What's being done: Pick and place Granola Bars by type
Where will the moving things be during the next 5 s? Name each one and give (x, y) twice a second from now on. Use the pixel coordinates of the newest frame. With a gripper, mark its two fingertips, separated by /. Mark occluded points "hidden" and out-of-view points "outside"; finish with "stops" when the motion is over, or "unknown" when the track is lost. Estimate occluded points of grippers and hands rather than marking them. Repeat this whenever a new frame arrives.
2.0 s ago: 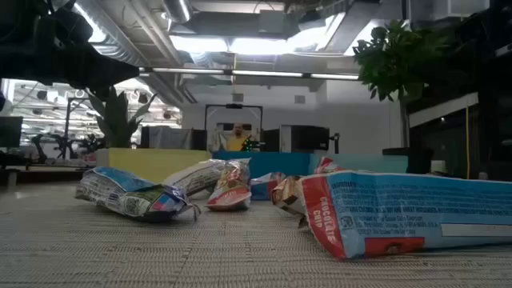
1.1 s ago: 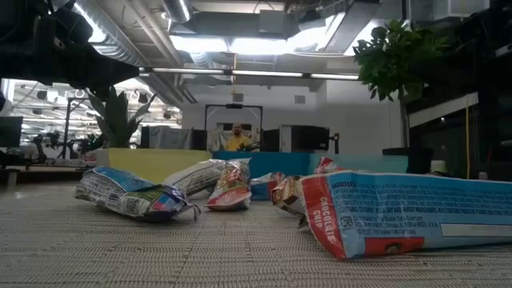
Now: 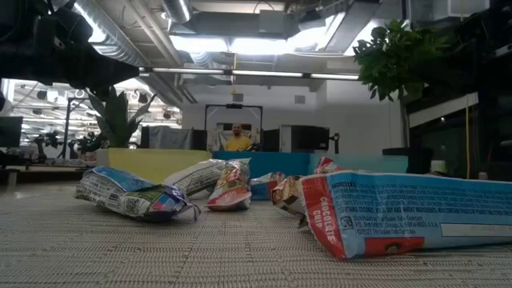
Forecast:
robot's left gripper: (137, 78)/(137, 78) (137, 79)/(137, 78) (137, 78)/(137, 78) (138, 74)/(138, 73) (138, 37)/(138, 37) (135, 17)/(135, 16) outside (169, 11)/(168, 10) (178, 90)/(178, 84) (174, 140)/(177, 127) (181, 190)/(189, 190)
robot's right gripper: (397, 85)/(395, 85) (397, 85)/(395, 85) (397, 85)/(395, 85) (397, 81)/(395, 82) (398, 72)/(396, 73) (400, 58)/(398, 60) (416, 8)/(414, 10) (408, 14)/(405, 16) (406, 21)/(404, 23) stops

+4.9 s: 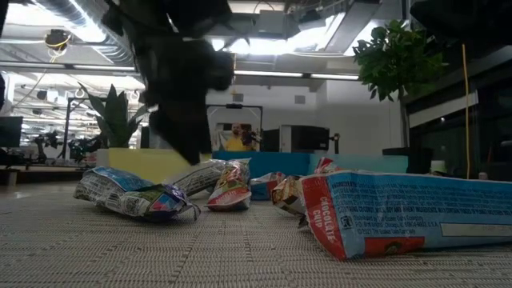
white and green granola bar: (200, 178) (202, 178) (230, 113) hidden hidden hidden hidden (179, 12) (184, 38) (192, 65) (190, 89)
robot's left gripper: (185, 178)/(192, 175) (180, 201)/(193, 201) (224, 128)/(224, 128) outside outside outside outside (203, 7)/(203, 7) (191, 35)/(191, 35) (197, 68)/(197, 68) (188, 87)/(188, 87)
robot's right gripper: (405, 24)/(403, 26) (408, 28)/(406, 29) (408, 30)/(405, 32) (405, 32)/(403, 33) (402, 35)/(400, 36) stops

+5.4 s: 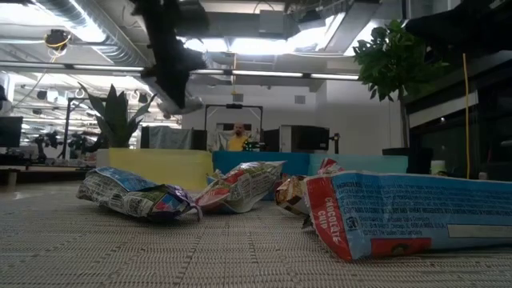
white and green granola bar: (181, 106) (178, 130) (176, 141) hidden hidden hidden hidden hidden hidden hidden hidden
robot's left gripper: (180, 105)/(180, 105) (174, 131)/(175, 131) (170, 142)/(170, 142) (168, 156)/(168, 156) (169, 152)/(169, 157) (199, 100)/(203, 105) (214, 51)/(219, 50) (226, 23)/(226, 16) (222, 4)/outside (208, 43)/(202, 32) (211, 73)/(201, 61)

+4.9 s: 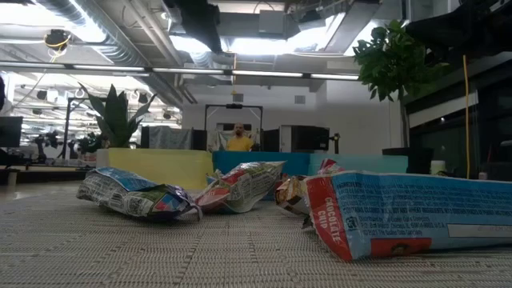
blue and red granola bar: (251, 186) (251, 186) (251, 186) (251, 186) (251, 186) (250, 187) (248, 187) (244, 167) (248, 93) (259, 27) (262, 27)
red and green granola bar: (240, 188) (240, 188) (240, 188) (240, 188) (240, 188) (240, 188) (239, 188) (234, 191) (228, 194) stops
robot's left gripper: (211, 68)/(202, 57) (214, 78)/(202, 69) (211, 118)/(194, 113) (230, 137)/(215, 135) (234, 166)/(219, 168) (230, 196)/(215, 202) (227, 201)/(216, 205) (217, 193)/(215, 194) (241, 109)/(240, 110) (260, 27)/(261, 26) (273, 22)/(274, 21)

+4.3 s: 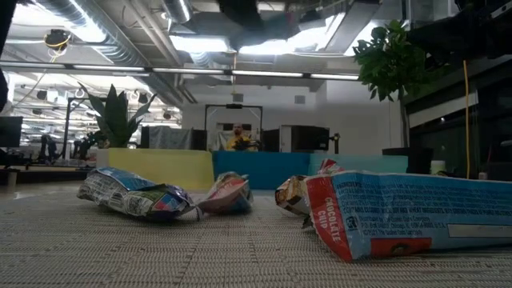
blue and red granola bar: (258, 26) (260, 27) (263, 27) (263, 72) (266, 110) (266, 135) hidden hidden hidden hidden hidden
robot's left gripper: (256, 47)/(256, 47) (268, 22)/(269, 21) (265, 34)/(266, 33) (262, 75)/(264, 75) (262, 110)/(264, 110) (261, 135)/(263, 135) (257, 158)/(258, 158) (256, 158)/(261, 158) (274, 110)/(280, 106) (245, 74)/(249, 70) (187, 103)/(179, 99)

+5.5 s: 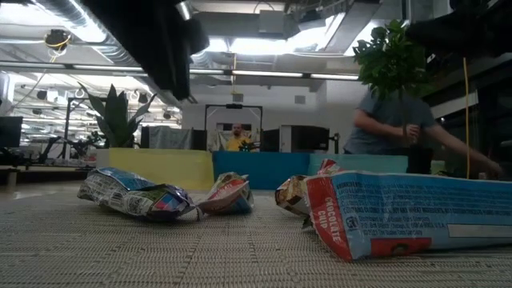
purple and green granola bar: (137, 195) (137, 195) (137, 195) (138, 193) (145, 188) (170, 118) (206, 22) hidden hidden hidden hidden
blue chocolate chip granola bar: (416, 214) (416, 214) (416, 214) (423, 214) (431, 214) stops
robot's left gripper: (166, 129)/(150, 127) (131, 161)/(99, 161) (130, 182)/(91, 188) (120, 220)/(79, 234) (124, 224)/(100, 235) (151, 167)/(146, 169) (227, 13)/(228, 11) outside outside stops
robot's right gripper: (398, 47)/(396, 49) (398, 52)/(396, 54) (397, 53)/(396, 55) (397, 53)/(396, 55) (397, 53)/(396, 55) (397, 53)/(396, 55) (397, 53)/(396, 55) (400, 30)/(398, 32) (386, 13)/(384, 17) outside/(338, 5) outside

